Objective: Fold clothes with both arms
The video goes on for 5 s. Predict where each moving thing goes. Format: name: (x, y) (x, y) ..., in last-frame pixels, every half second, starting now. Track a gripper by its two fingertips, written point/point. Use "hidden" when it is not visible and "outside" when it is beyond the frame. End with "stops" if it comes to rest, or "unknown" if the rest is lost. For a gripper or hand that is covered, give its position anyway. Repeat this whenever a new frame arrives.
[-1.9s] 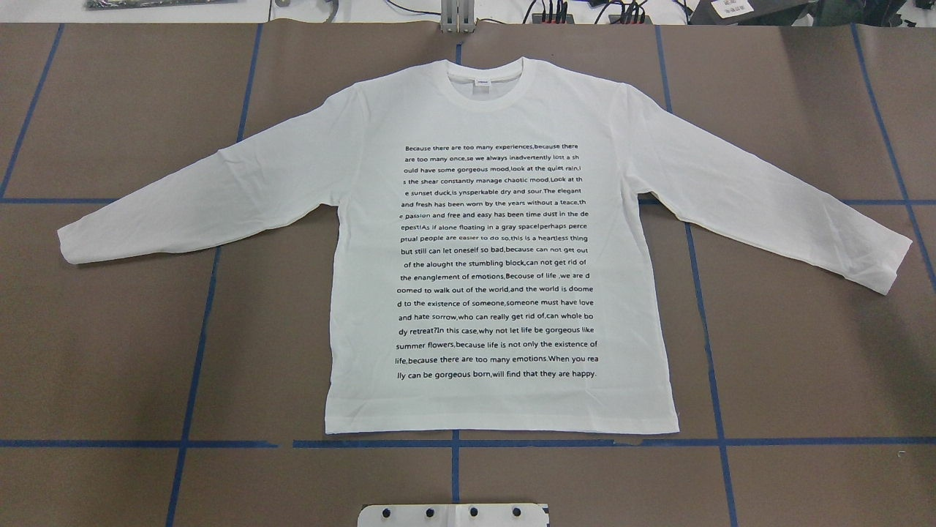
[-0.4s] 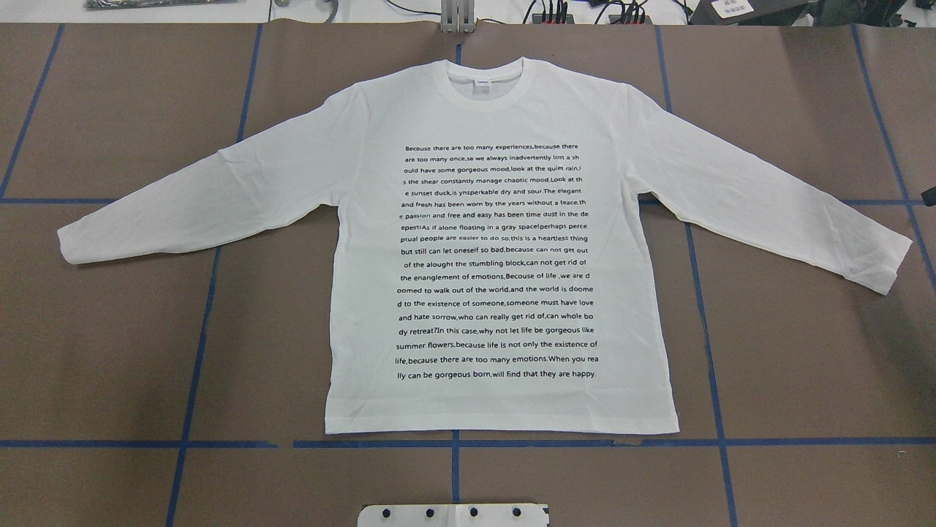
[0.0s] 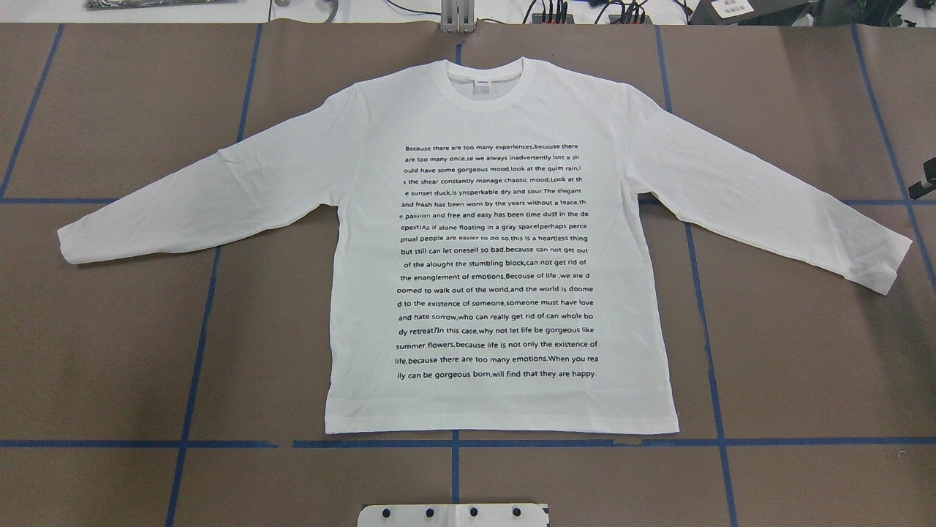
white long-sleeved printed shirt: (488, 240) (488, 240) (488, 240) (488, 240) (488, 240) (486, 240) (481, 240) (475, 240) (465, 241) (454, 243) (443, 244)
robot's right gripper: (911, 196)/outside (884, 217)/(928, 228) (882, 227)/(927, 238) (879, 236)/(921, 246) (878, 242)/(907, 248) (886, 241)/(888, 242) (868, 214)/(869, 214) (777, 165)/(779, 166) (649, 131)/(650, 132) (469, 119)/(471, 120) (382, 158)/(384, 159)

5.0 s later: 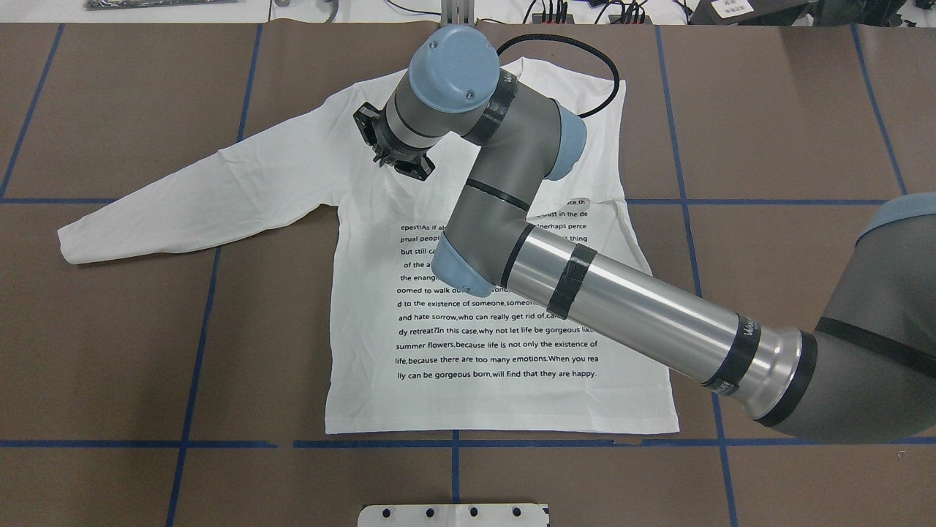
robot's left gripper: outside outside outside outside outside outside outside outside/(19, 206) (30, 220)/(69, 218) (53, 238)/(82, 236) (58, 243)/(82, 242)
robot's right gripper: (381, 159)/(382, 160) (370, 164)/(372, 165) (363, 159)/(364, 160) (358, 149)/(359, 150) (352, 125)/(360, 137) (325, 109)/(347, 140) (354, 94)/(388, 146) (461, 107)/(493, 159) (536, 117)/(570, 168) (544, 121)/(578, 171) (547, 123)/(581, 173)

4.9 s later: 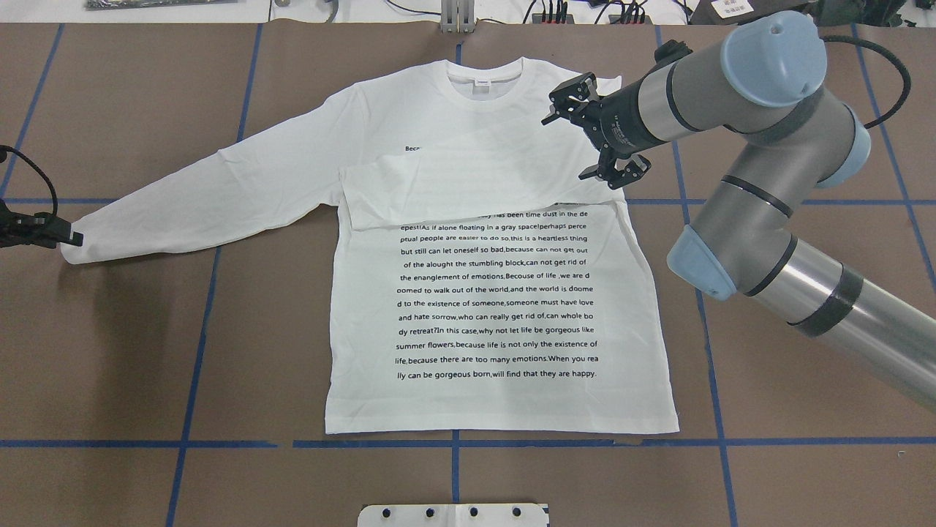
white long-sleeved printed shirt: (442, 244) (442, 244) (443, 244) (446, 244) (457, 247) (475, 251) (492, 255) stops
robot's left gripper: (57, 243)/(83, 241) (57, 246)/(80, 244) (68, 249)/(79, 247) (99, 232)/(100, 231) (233, 176)/(233, 176) (430, 109)/(430, 109) (559, 95)/(559, 95) (591, 135)/(591, 135) (599, 157)/(599, 157) (618, 192)/(618, 192) (630, 170)/(630, 169)
robot's right gripper: (547, 123)/(581, 173) (546, 123)/(580, 172) (546, 122)/(580, 172) (545, 122)/(579, 172) (569, 111)/(603, 161) (605, 122)/(640, 171) (618, 131)/(652, 179) (646, 132)/(681, 180) (688, 133)/(723, 181) (714, 143)/(751, 189) (718, 144)/(755, 189)

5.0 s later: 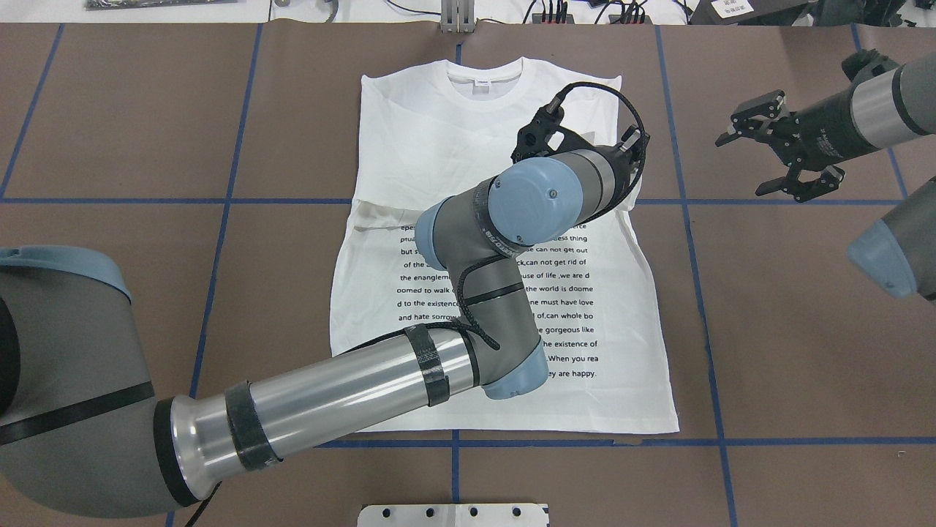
robot's left gripper: (630, 167)/(631, 166) (620, 153)/(621, 152) (623, 157)/(644, 127) (605, 158)/(635, 128) (499, 172)/(533, 149) (476, 177)/(510, 154) (467, 180)/(501, 158) (464, 181)/(498, 159) (464, 180)/(498, 158) (460, 183)/(494, 161) (458, 186)/(492, 163)
robot's right gripper: (718, 144)/(755, 189) (722, 147)/(759, 192) (724, 150)/(761, 195) (676, 186)/(714, 230) (639, 298)/(678, 339) (642, 361)/(678, 399) (652, 388)/(686, 421) (653, 402)/(685, 433) (657, 408)/(685, 434) (659, 416)/(678, 433) (665, 429)/(666, 430)

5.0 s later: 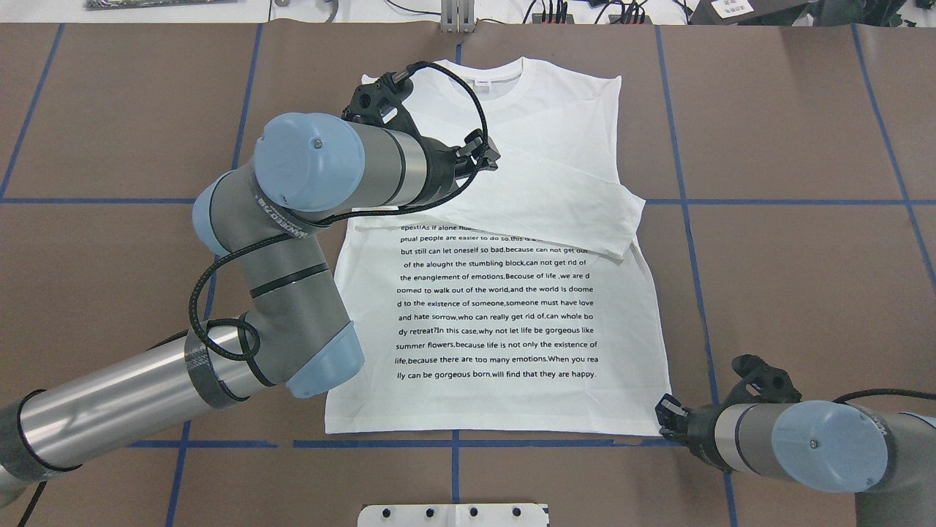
white long-sleeved printed shirt: (496, 258) (496, 258) (496, 258) (496, 258) (496, 258) (496, 258) (487, 276) (477, 298) (473, 300) (474, 270) (472, 238)
robot's left gripper: (458, 186)/(491, 164) (412, 262)/(445, 244) (346, 377)/(383, 363) (314, 421)/(348, 408) (317, 429)/(348, 416) (334, 426)/(337, 425) (321, 438)/(321, 438) (291, 485)/(291, 484) (301, 490)/(302, 490) (334, 378)/(335, 378) (340, 258)/(341, 258)
robot's right gripper: (665, 429)/(666, 431) (670, 432)/(671, 433) (670, 432)/(671, 433) (669, 431)/(671, 433) (670, 431)/(671, 433) (670, 431)/(672, 433) (667, 437)/(669, 438) (660, 463)/(663, 464) (658, 459)/(660, 461) (673, 372)/(674, 374) (641, 279)/(643, 281)

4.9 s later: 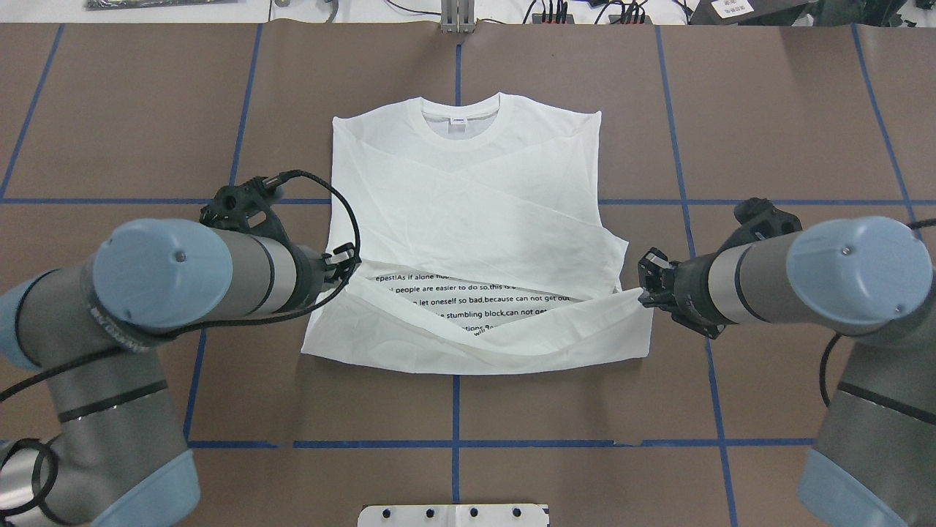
white long-sleeved printed shirt: (472, 242) (472, 225) (472, 209) (469, 199) (468, 193) stops
robot's left gripper: (342, 279)/(342, 279) (337, 201)/(338, 201) (338, 158)/(338, 157) (333, 135)/(334, 134) (326, 121)/(327, 120) (326, 121)/(326, 121) (321, 127)/(329, 123) (309, 119)/(317, 114) (300, 118)/(309, 113) stops
robot's right gripper: (645, 298)/(647, 300) (635, 216)/(636, 217) (628, 164)/(630, 165) (613, 137)/(615, 138) (611, 116)/(612, 117) (606, 131)/(608, 132) (606, 133)/(613, 138) (603, 108)/(640, 134) (620, 155)/(658, 190) (600, 213)/(634, 251) (604, 238)/(637, 275)

